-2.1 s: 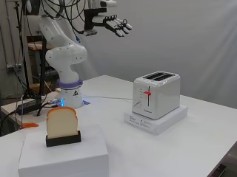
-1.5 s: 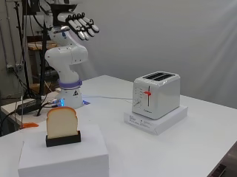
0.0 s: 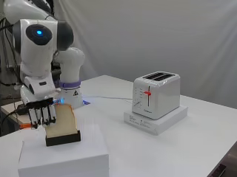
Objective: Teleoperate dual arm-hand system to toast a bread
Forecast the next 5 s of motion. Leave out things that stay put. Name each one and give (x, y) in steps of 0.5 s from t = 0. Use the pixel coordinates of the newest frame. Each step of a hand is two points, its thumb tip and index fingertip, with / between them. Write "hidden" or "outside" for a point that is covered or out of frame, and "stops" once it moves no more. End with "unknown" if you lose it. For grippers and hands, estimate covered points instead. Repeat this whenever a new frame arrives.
slice of bread: (61, 122) (88, 93) (149, 57) (162, 68) (160, 68) (159, 68) (159, 72) (164, 74) (162, 70) (164, 66) (169, 67)
five-fingered robot hand: (57, 114)/(54, 121) (80, 85)/(81, 88) (143, 55)/(154, 50) (159, 65)/(170, 66) (156, 67)/(168, 67) (155, 66)/(167, 67) (154, 67)/(169, 70) (155, 64)/(174, 68) (157, 66)/(172, 68) (160, 66)/(173, 65) (162, 64)/(178, 56)

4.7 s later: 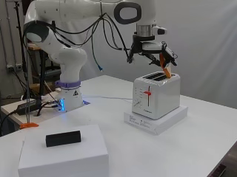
slice of bread: (166, 65) (171, 69) (171, 67) (171, 65) (160, 63) (160, 66) (160, 70) (164, 76) stops
five-fingered robot hand: (161, 65)/(174, 63) (162, 63)/(180, 51) (163, 59)/(178, 54) (164, 56)/(177, 56) (154, 55)/(166, 56) (153, 58)/(165, 60) (155, 60)/(168, 62) (162, 59)/(178, 60) (157, 69)/(172, 75) (152, 79)/(166, 90) (149, 89)/(161, 106)

